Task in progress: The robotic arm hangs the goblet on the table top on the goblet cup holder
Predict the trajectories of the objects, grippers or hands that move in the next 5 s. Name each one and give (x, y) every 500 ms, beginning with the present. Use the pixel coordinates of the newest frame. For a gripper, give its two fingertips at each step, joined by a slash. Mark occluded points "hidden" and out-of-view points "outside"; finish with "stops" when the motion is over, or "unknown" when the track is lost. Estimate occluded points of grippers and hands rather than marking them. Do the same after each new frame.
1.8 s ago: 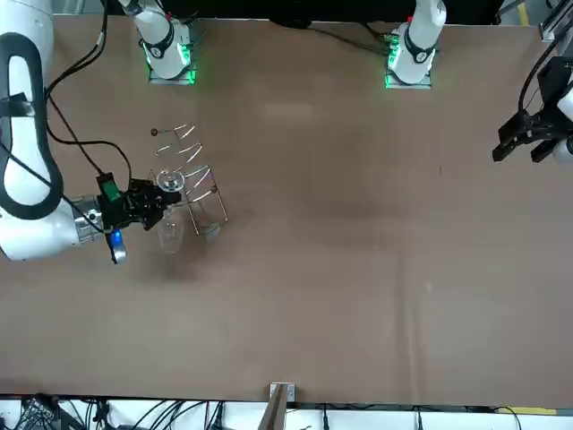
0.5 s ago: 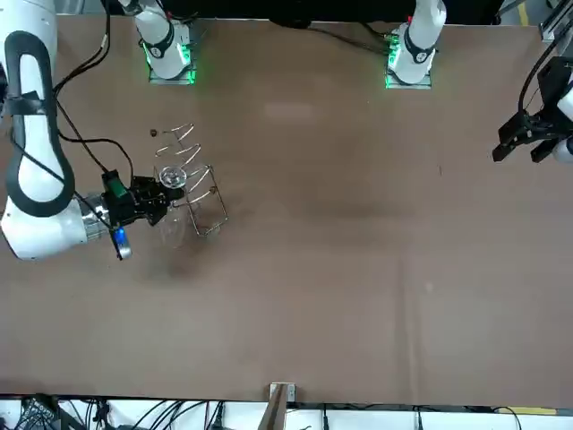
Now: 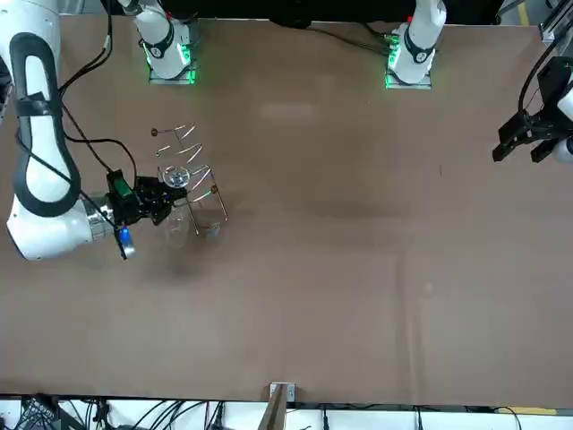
left gripper: (184, 190)/(187, 193) (184, 188)/(186, 192) (183, 187)/(185, 191) (182, 186)/(184, 189) (181, 185)/(184, 188) (178, 186)/(181, 189) (178, 186)/(181, 189) (180, 185)/(183, 188) (181, 184)/(183, 188) (176, 187)/(179, 191) (172, 190)/(174, 193)

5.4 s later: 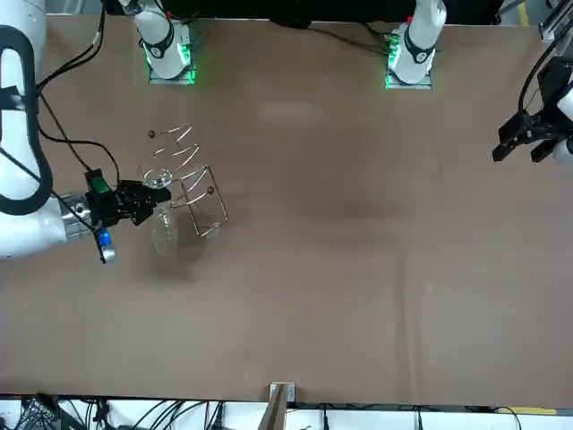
clear glass goblet: (162, 214) (156, 218) (157, 222) (161, 225) (165, 226) (168, 223) (168, 218) stops
left gripper: (168, 192)/(171, 195) (163, 196)/(165, 199) (164, 199)/(167, 203) (169, 203)/(171, 207) (172, 206)/(175, 209) (175, 204)/(177, 208) stops

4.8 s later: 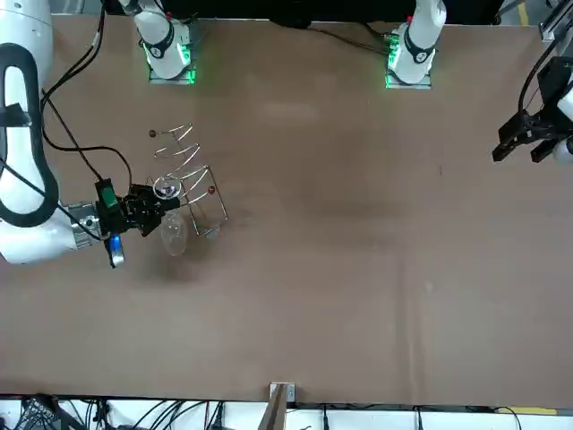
clear glass goblet: (171, 218) (170, 217) (168, 217) (159, 207) (158, 203) (161, 204) (169, 209) (173, 209) (175, 208) (179, 204) (182, 202)
left gripper: (177, 200)/(180, 203) (176, 200)/(178, 204) (175, 200)/(177, 203) (165, 188)/(167, 192) (164, 185)/(167, 188) (167, 185)/(170, 189) (176, 190)/(179, 193) (180, 190)/(182, 193) (182, 189)/(184, 193) (185, 187)/(188, 190) (189, 185)/(192, 188)

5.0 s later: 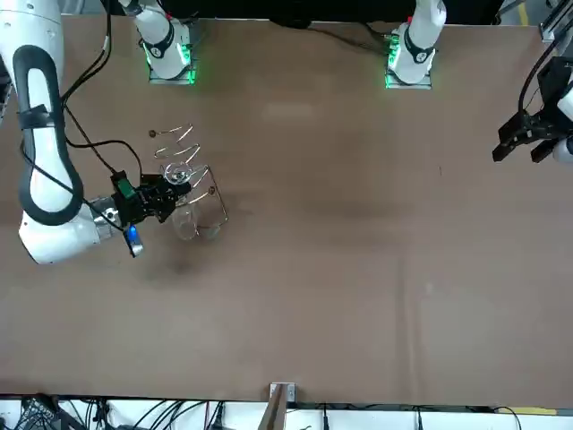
clear glass goblet: (182, 202) (184, 201) (184, 201) (189, 203) (192, 203) stops
left gripper: (189, 185)/(192, 188) (191, 184)/(193, 187) (192, 184)/(194, 187) (188, 181)/(194, 191) (177, 176)/(187, 195) (164, 176)/(175, 197) (152, 177)/(166, 201) (132, 189)/(146, 210) (90, 222)/(109, 236) (75, 220)/(88, 233) (60, 219)/(67, 231)

